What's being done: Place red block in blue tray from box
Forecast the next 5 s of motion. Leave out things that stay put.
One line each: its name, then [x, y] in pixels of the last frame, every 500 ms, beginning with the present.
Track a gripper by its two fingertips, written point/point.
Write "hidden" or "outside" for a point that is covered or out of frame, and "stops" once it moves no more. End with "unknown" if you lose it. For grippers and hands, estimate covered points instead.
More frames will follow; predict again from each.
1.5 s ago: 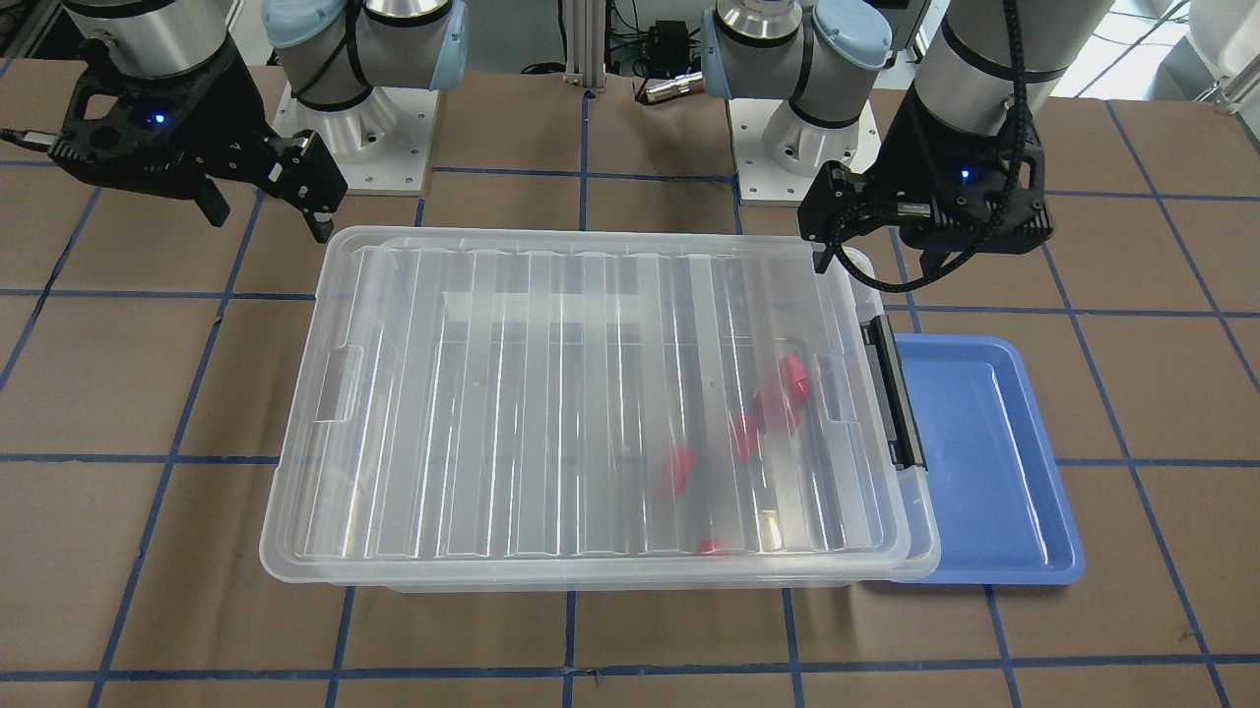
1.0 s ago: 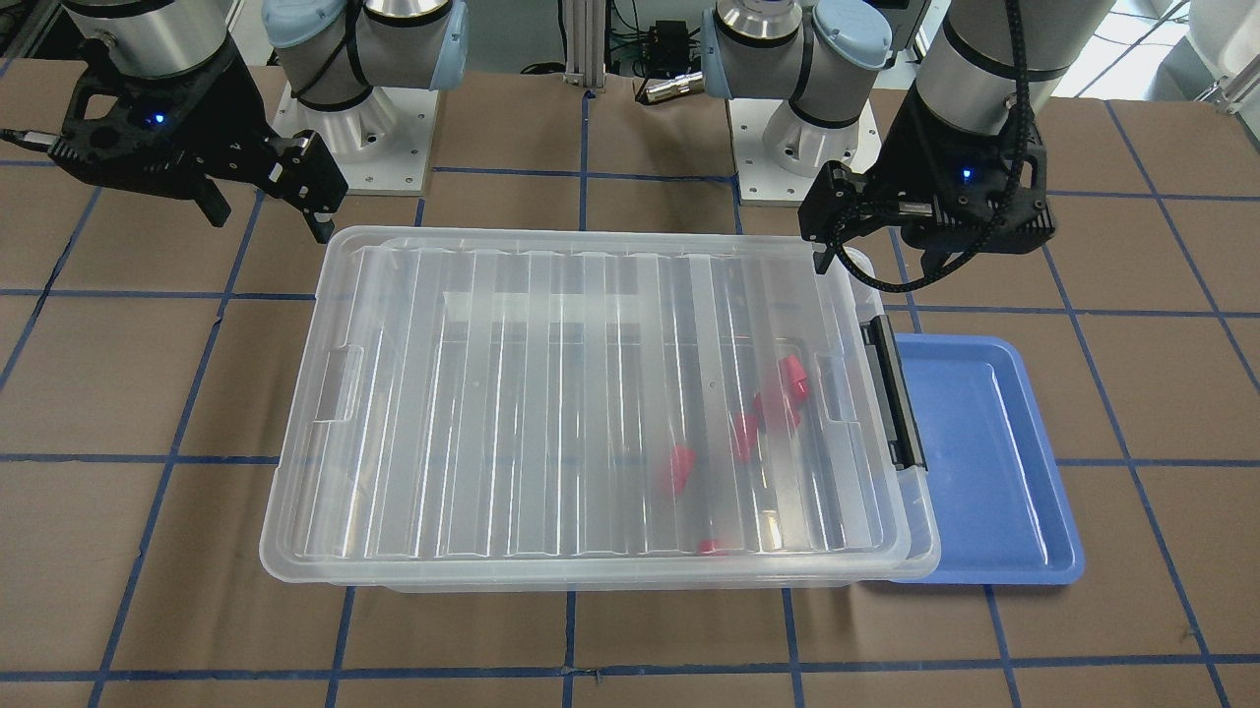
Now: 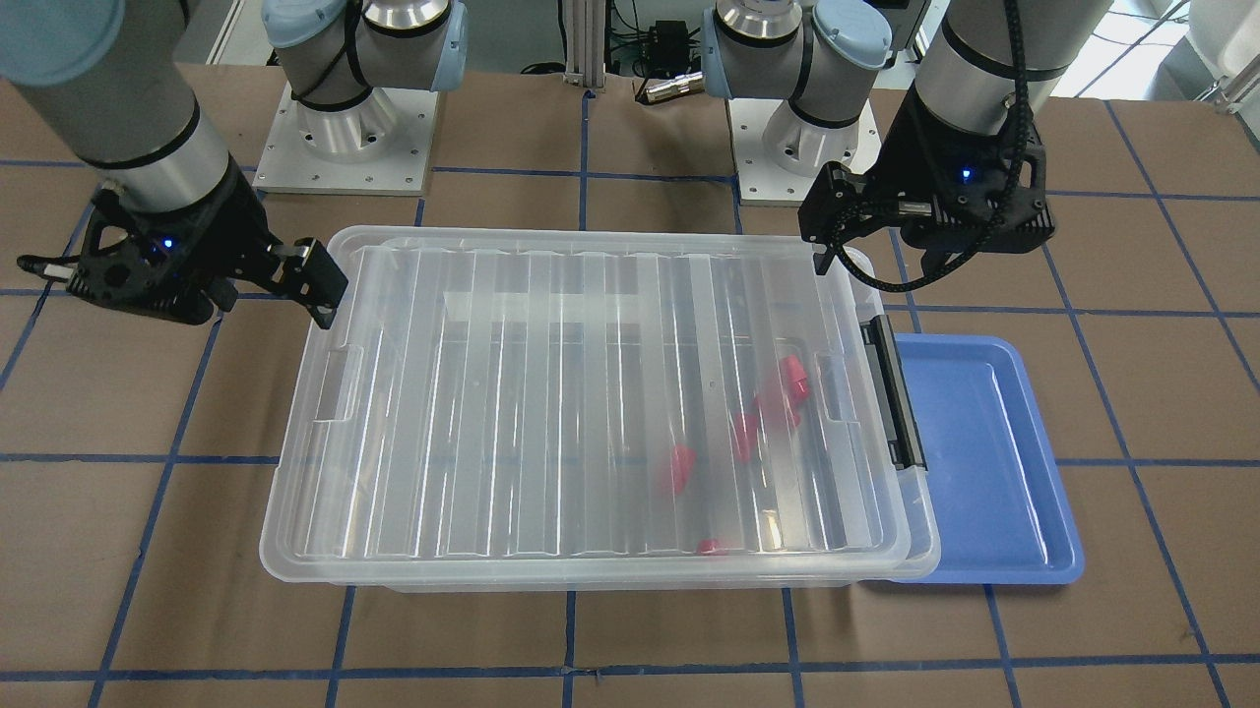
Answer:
clear plastic box lid: [593, 403] [593, 403] [593, 403] [584, 403] [566, 403] [547, 403] [489, 403] [442, 403] [412, 402] [391, 401] [388, 401]
robot's left gripper: [920, 273]/[823, 269] [920, 273]/[823, 270] [920, 274]/[823, 270] [920, 274]/[823, 270] [921, 274]/[823, 270] [921, 273]/[823, 270] [921, 273]/[823, 270] [924, 272]/[825, 269] [936, 277]/[835, 274] [954, 275]/[849, 273] [923, 313]/[825, 311]
robot's right gripper: [326, 316]/[236, 300] [321, 374]/[236, 355] [326, 388]/[244, 370] [318, 394]/[236, 376] [308, 399]/[225, 383] [269, 408]/[186, 392] [218, 410]/[134, 395] [149, 408]/[60, 398] [119, 405]/[27, 397] [98, 405]/[4, 398] [92, 402]/outside

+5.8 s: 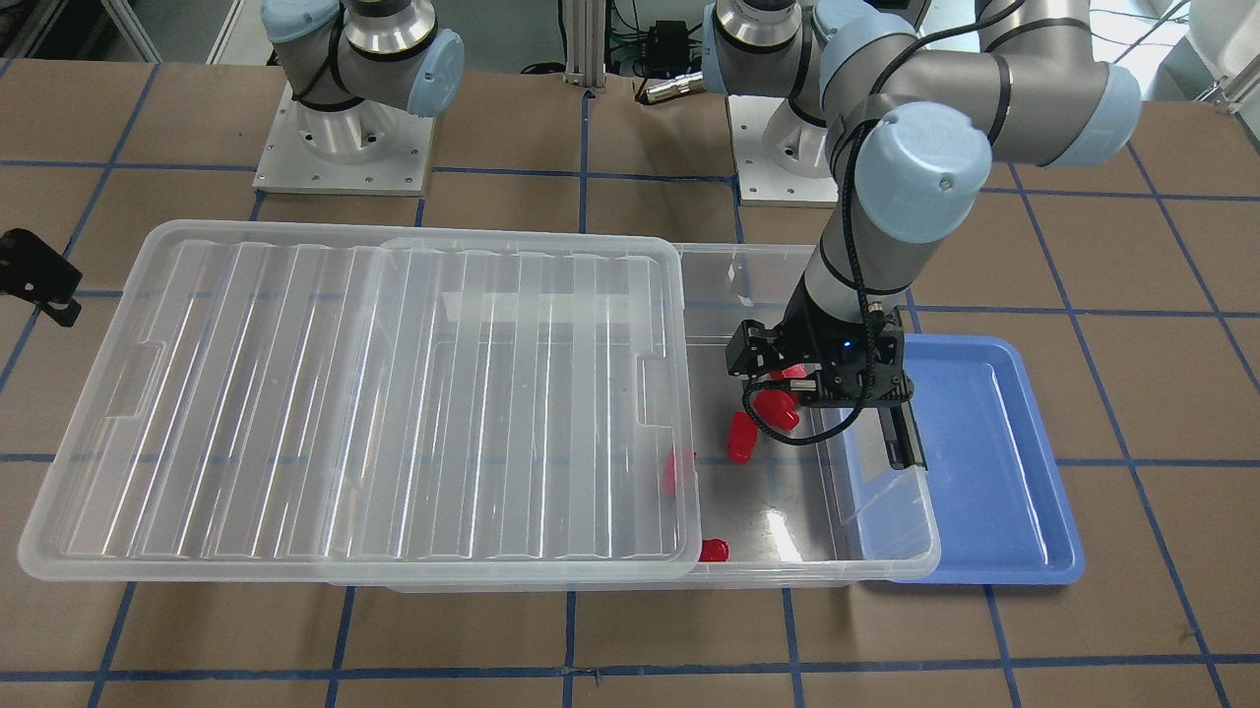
red block: [742, 437] [742, 437] [742, 437] [742, 437] [742, 437] [749, 441] [761, 449] [783, 442] [857, 417] [986, 413] [974, 425]
robot's left gripper: [831, 383]/[750, 385] [804, 405]/[729, 398] [799, 408]/[727, 399] [796, 414]/[727, 406] [784, 425]/[717, 417] [765, 431]/[721, 425] [765, 442]/[739, 439] [791, 437]/[764, 434] [867, 403]/[836, 402] [1006, 401]/[978, 399] [980, 429]/[957, 426]
robot's right gripper: [70, 317]/outside [140, 292]/[35, 275] [158, 292]/[56, 275] [164, 292]/[64, 276] [166, 294]/[67, 278] [165, 294]/[66, 278] [166, 294]/[67, 278] [167, 294]/[69, 277] [163, 296]/[65, 278] [129, 300]/[33, 280] [84, 317]/outside

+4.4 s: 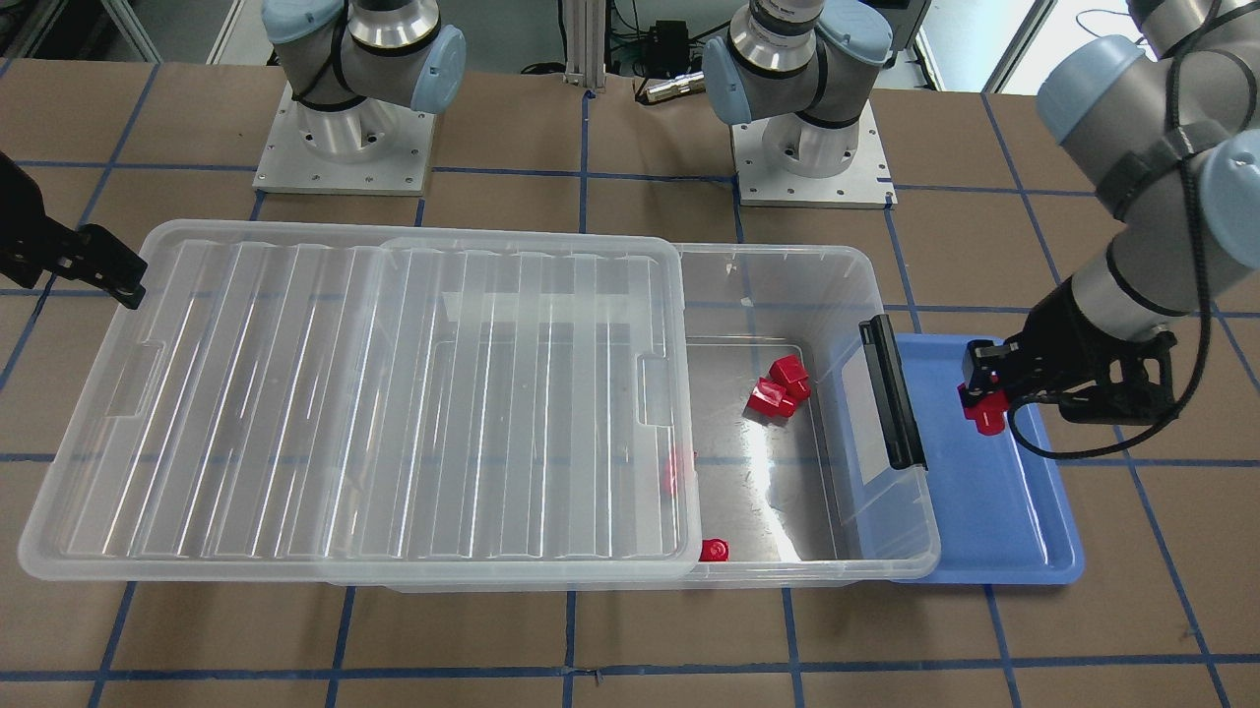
clear plastic box lid: [386, 401] [386, 401] [386, 401] [386, 401] [386, 401] [386, 401] [397, 401] [421, 401] [458, 401] [494, 402] [526, 403]
red block: [988, 411] [976, 423] [964, 435] [951, 435] stops
robot's left gripper: [987, 400]/[959, 399] [987, 427]/[964, 424] [973, 430]/[949, 426] [1013, 430]/[956, 422] [1057, 395]/[979, 382] [1042, 349]/[950, 334] [938, 310]/[842, 297] [911, 288]/[816, 277] [932, 269]/[837, 265] stops
robot's right gripper: [135, 299]/[39, 279] [91, 314]/outside [56, 346]/outside [48, 377]/outside [60, 387]/outside [74, 382]/outside [91, 375]/[1, 366] [126, 379]/[35, 372] [165, 377]/[77, 370] [203, 383]/[118, 374] [235, 386]/[151, 375]

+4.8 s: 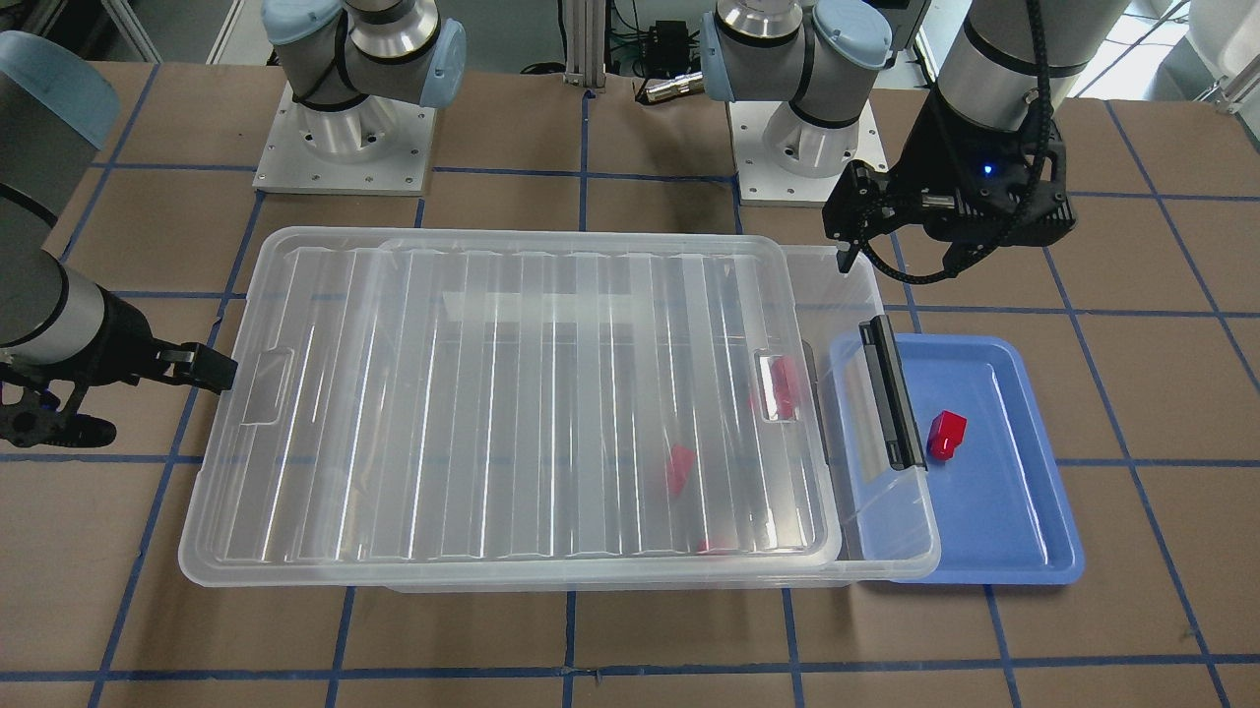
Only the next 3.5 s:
clear plastic box lid: [516, 403] [545, 403] [574, 403] [596, 403] stops
robot's right gripper: [225, 385]/[141, 374] [250, 387]/[166, 374] [279, 388]/[195, 375] [297, 388]/[213, 376] [258, 381]/[165, 367] [249, 318]/[148, 304] [302, 269]/[201, 260] [328, 248]/[230, 244]

